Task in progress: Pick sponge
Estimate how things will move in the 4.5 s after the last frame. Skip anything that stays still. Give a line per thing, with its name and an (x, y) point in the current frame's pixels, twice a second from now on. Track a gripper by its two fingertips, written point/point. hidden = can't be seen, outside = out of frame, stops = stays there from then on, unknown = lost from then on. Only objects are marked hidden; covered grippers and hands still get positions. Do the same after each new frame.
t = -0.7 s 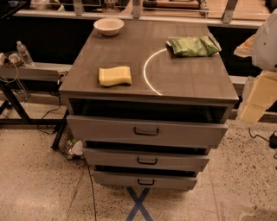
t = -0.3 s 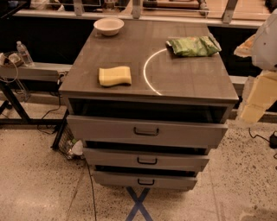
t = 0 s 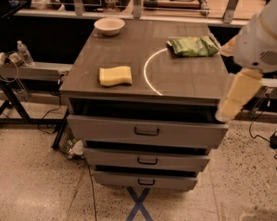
yellow sponge: (115, 76) (115, 76) (115, 76) (115, 76) (115, 76) (115, 76) (116, 74) (116, 71) (102, 65) (89, 57)
robot gripper: (221, 119)/(221, 104) (171, 102)/(172, 88) (144, 95)/(147, 81) (129, 93)/(134, 78) (115, 91)/(120, 76) (112, 87)/(118, 71) (112, 81)/(116, 69) (111, 76)/(114, 69) (98, 69)/(100, 63) (85, 62)/(87, 56)

